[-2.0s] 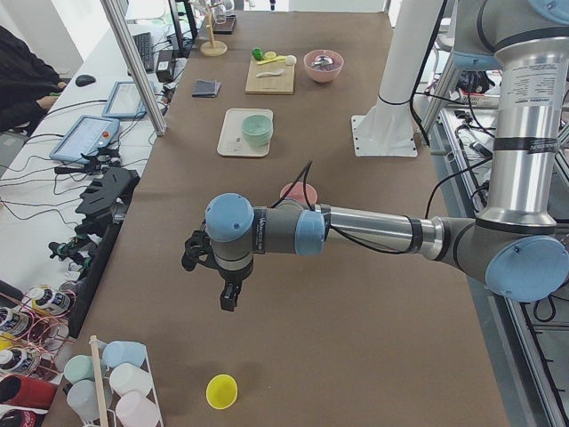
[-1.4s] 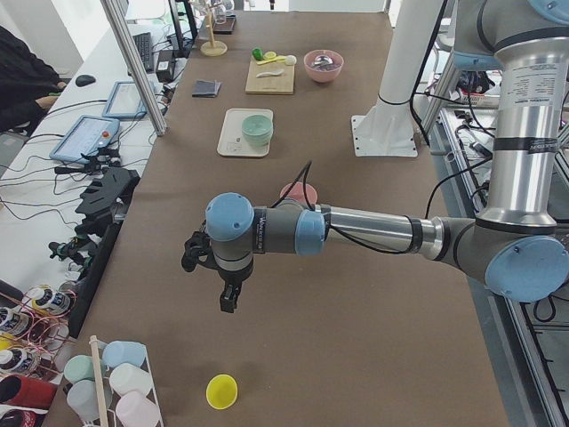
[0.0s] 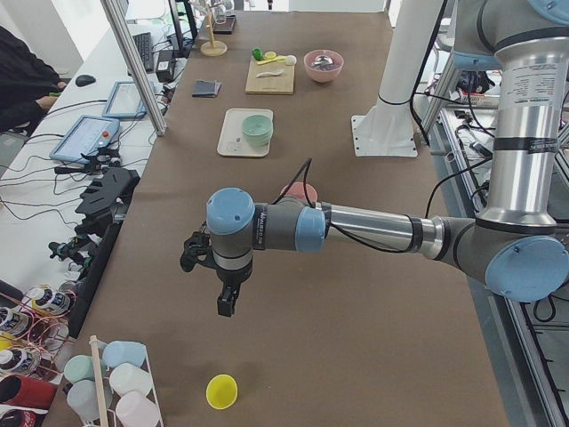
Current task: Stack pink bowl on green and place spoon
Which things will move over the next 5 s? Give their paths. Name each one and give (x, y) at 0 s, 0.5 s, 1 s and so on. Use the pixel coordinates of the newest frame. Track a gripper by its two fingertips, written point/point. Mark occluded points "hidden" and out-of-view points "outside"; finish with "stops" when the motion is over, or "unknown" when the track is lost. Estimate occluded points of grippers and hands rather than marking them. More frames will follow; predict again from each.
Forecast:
robot's left gripper: (231, 311)/(242, 278) (232, 304)/(243, 272) (232, 303)/(243, 270) (231, 302)/(243, 270) (231, 303)/(243, 271) (231, 299)/(240, 266) (238, 240)/(240, 211) (265, 208)/(263, 183) (290, 212)/(288, 190) (299, 218)/(297, 197) (299, 219)/(298, 205)

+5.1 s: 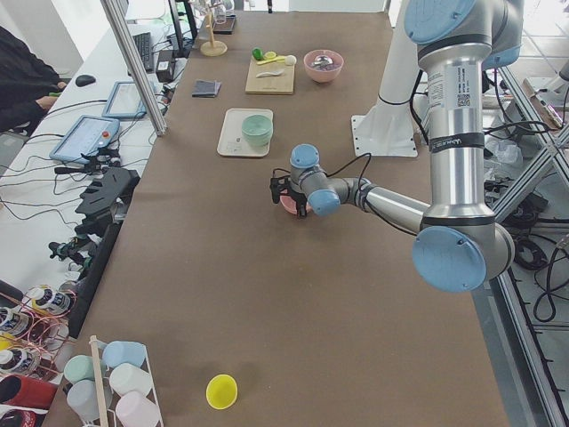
small pink bowl: (299, 197) (297, 189) (289, 175) (267, 148) (246, 123) (245, 123) (244, 124) (244, 125) (245, 123) (250, 118) (254, 116)
white spoon: (270, 73) (270, 73) (270, 73) (270, 73) (270, 73) (270, 73) (270, 73) (270, 73) (268, 71) (261, 65) (256, 61)
robot's left gripper: (299, 218)/(298, 206) (300, 209)/(300, 209) (294, 189)/(294, 188) (262, 149)/(262, 148) (252, 133)/(252, 133) (251, 133)/(250, 132) (250, 134)/(250, 134) (250, 136)/(249, 135) (249, 134)/(249, 133) (249, 131)/(249, 131) (256, 128)/(256, 127)
robot's right gripper: (271, 13)/(272, 7) (271, 13)/(271, 7) (264, 15)/(265, 10) (259, 41)/(258, 33) (259, 63)/(257, 54) (265, 74)/(262, 66) (267, 77)/(264, 69) (267, 77)/(266, 73) (265, 75)/(265, 73) (257, 66)/(256, 65) (252, 63)/(252, 62)

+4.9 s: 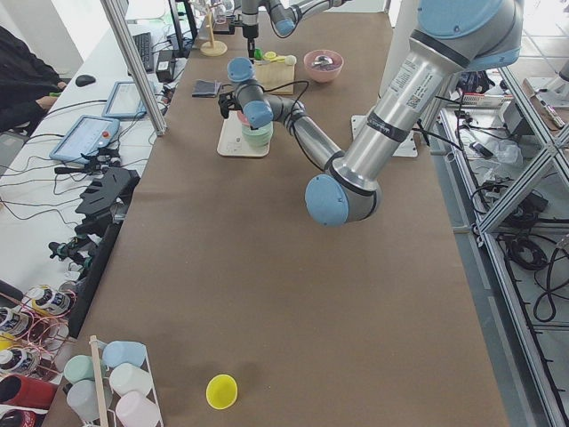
white spoon: (256, 61) (254, 61) (253, 61) (252, 60) (251, 64) (249, 78) (247, 91) (248, 104) (249, 115) (245, 121) (245, 121)
robot's left gripper: (256, 127)/(256, 127) (259, 131)/(259, 130) (259, 129)/(259, 129) (258, 131)/(257, 129) (254, 136)/(252, 118) (227, 143)/(225, 121) (215, 168)/(217, 145) (215, 175)/(217, 152) (215, 177)/(217, 154) (214, 177)/(216, 154) (187, 210)/(191, 184)
robot's right gripper: (252, 64)/(252, 62) (251, 63)/(251, 61) (251, 63)/(251, 61) (251, 63)/(251, 61) (244, 59)/(244, 58) (239, 67)/(239, 66) (242, 93)/(242, 92) (244, 106)/(244, 105) (243, 113)/(244, 111) (243, 112)/(245, 107) (248, 85)/(250, 77)

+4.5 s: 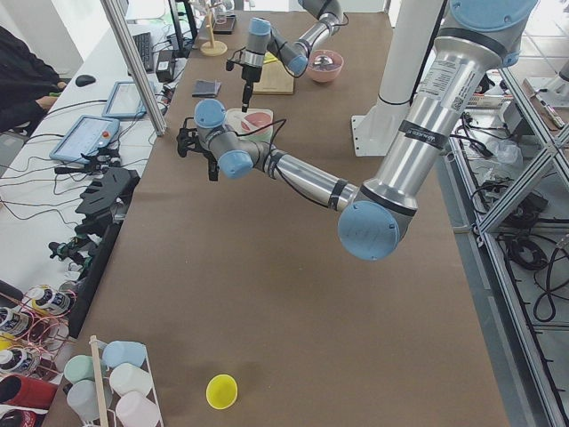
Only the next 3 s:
robot's left gripper: (214, 177)/(216, 154) (187, 210)/(191, 184) (184, 267)/(196, 238) (205, 312)/(215, 282) (213, 319)/(222, 288) (223, 316)/(231, 284) (223, 316)/(231, 284)
robot's right gripper: (243, 112)/(245, 107) (248, 85)/(250, 77) (257, 44)/(257, 34) (269, 14)/(268, 5) (276, 11)/(275, 3) stops

